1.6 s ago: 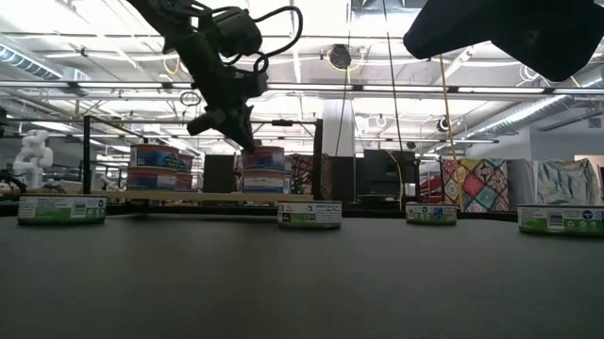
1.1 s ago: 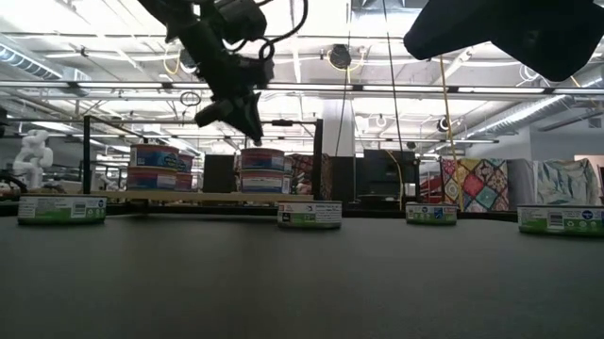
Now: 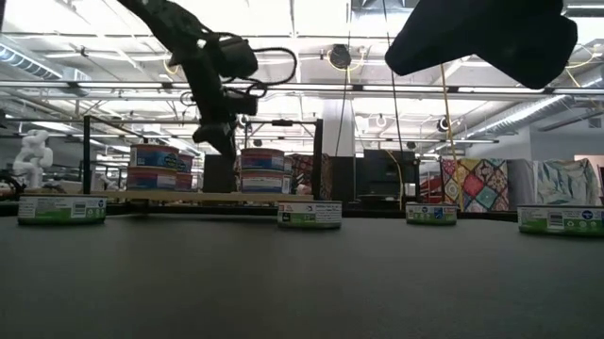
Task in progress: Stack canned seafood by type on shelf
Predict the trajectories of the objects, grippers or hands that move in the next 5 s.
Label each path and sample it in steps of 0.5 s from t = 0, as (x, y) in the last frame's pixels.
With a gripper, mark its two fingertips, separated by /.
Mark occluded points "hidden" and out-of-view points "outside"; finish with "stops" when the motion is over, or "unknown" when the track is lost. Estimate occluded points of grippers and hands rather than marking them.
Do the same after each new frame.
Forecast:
green and white tuna can: (310, 215) (310, 215) (310, 215) (310, 215) (310, 215) (310, 215) (311, 215) (314, 215) (308, 212) (283, 188) (250, 160)
left gripper: (232, 162)/(236, 158) (240, 165)/(243, 160) (239, 165)/(243, 160) (249, 147)/(256, 142) (261, 136)/(270, 129) (272, 164)/(283, 156) (284, 196)/(296, 183) (289, 215)/(300, 199) (286, 212)/(292, 200) (263, 183)/(268, 176) (233, 153)/(237, 147)
right gripper: (398, 74)/(386, 60) (401, 75)/(388, 61) (404, 75)/(391, 61) (390, 67)/(378, 54) (379, 59)/(368, 47) (373, 66)/(362, 53) (368, 71)/(357, 58) stops

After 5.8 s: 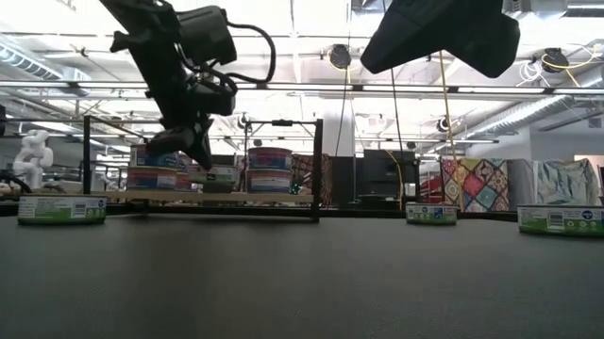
green and white tuna can: (213, 176) (217, 180) (220, 183) stops
left gripper: (208, 169)/(211, 166) (214, 174)/(217, 170) (219, 178)/(222, 174) (218, 183)/(222, 179) (216, 180)/(220, 176) (210, 141)/(216, 136) (146, 150)/(159, 145) (95, 178)/(112, 173) (75, 196)/(90, 191) (71, 205)/(81, 200) (75, 203)/(81, 200)

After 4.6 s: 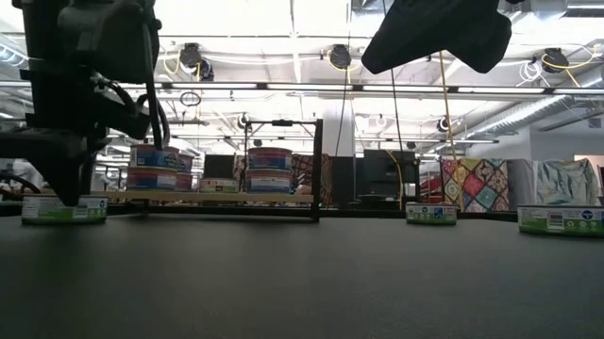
green and white tuna can: (64, 210) (76, 209) (112, 201) (157, 188) (201, 174) (206, 178) (208, 181) stops
left gripper: (71, 206)/(79, 202) (78, 202)/(83, 199) (104, 191)/(109, 188) (150, 177)/(155, 174) (197, 163)/(201, 160) (203, 167)/(207, 164) (205, 172)/(208, 169) (208, 166)/(212, 163) (220, 121)/(224, 117) (208, 88)/(213, 84) (150, 81)/(164, 78)
right gripper: (372, 73)/(361, 61) (372, 73)/(361, 61) (372, 74)/(362, 61) (373, 74)/(363, 62) (375, 74)/(363, 62) (374, 75)/(363, 63) (373, 74)/(363, 62) (372, 73)/(362, 62) (357, 88)/(347, 76) (295, 81)/(287, 71) (256, 64)/(249, 54)

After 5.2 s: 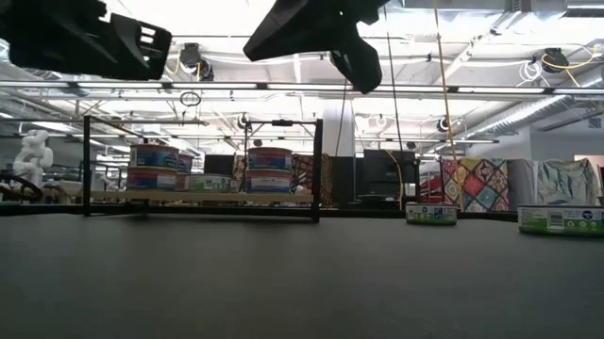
green and white tuna can: hidden hidden hidden hidden hidden hidden hidden (75, 132) (143, 102) (201, 98) (218, 127)
left gripper: (121, 77)/(140, 75) outside outside outside outside outside outside (26, 109)/(42, 100) (115, 81)/(125, 73) (196, 82)/(201, 78) (219, 116)/(223, 113)
right gripper: (251, 61)/(243, 51) outside outside outside outside outside outside outside (416, 18)/(404, 6) (372, 32)/(362, 22) (367, 71)/(361, 63)

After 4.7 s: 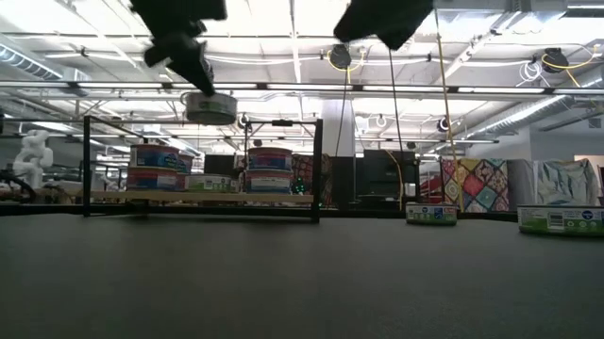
green and white tuna can: (210, 108) (224, 140) (224, 164) (220, 167) (218, 171) stops
green and white tuna can: (564, 220) (564, 220) (564, 220) (564, 220) (564, 220) (564, 220) (564, 220) (564, 220) (564, 220) (556, 220) (517, 221)
left gripper: (210, 96)/(214, 92) (225, 130)/(228, 126) (229, 156)/(233, 152) (223, 161)/(227, 158) (225, 158)/(229, 154) (249, 130)/(253, 127) (274, 102)/(278, 99) (288, 98)/(292, 93) (285, 128)/(292, 121) (260, 132)/(266, 125) (283, 131)/(291, 121)
right gripper: (343, 41)/(334, 33) (384, 90)/(378, 84) (399, 100)/(394, 94) (398, 112)/(394, 106) (403, 115)/(400, 109) (425, 133)/(421, 128) (447, 151)/(443, 146) (479, 171)/(475, 166) (529, 192)/(524, 189) (546, 200)/(542, 197) (523, 208)/(517, 204)

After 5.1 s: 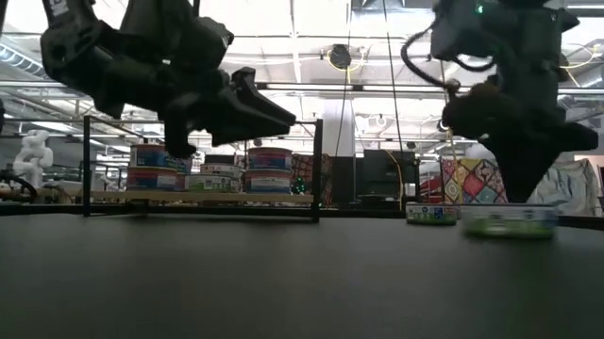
green and white tuna can: (509, 221) (455, 221) (413, 220) (415, 219) (416, 215) (413, 217) (411, 219) (405, 220) (397, 220) (391, 220) (391, 220)
left gripper: (288, 131)/(295, 120) (297, 136)/(309, 124) (315, 157)/(331, 142) (357, 221)/(374, 199) (360, 215)/(377, 192) (354, 209)/(368, 184) (349, 202)/(360, 177) (348, 202)/(359, 177) (350, 206)/(362, 180) (349, 210)/(362, 185) (346, 212)/(361, 188)
right gripper: (518, 209)/(512, 205) (498, 191)/(491, 188) (480, 184)/(473, 181) (470, 212)/(463, 208) (460, 216)/(453, 211) (458, 216)/(451, 211) (455, 216)/(448, 211) (448, 213)/(441, 209) (438, 209)/(432, 205) (430, 207)/(423, 202) (426, 207)/(419, 202)

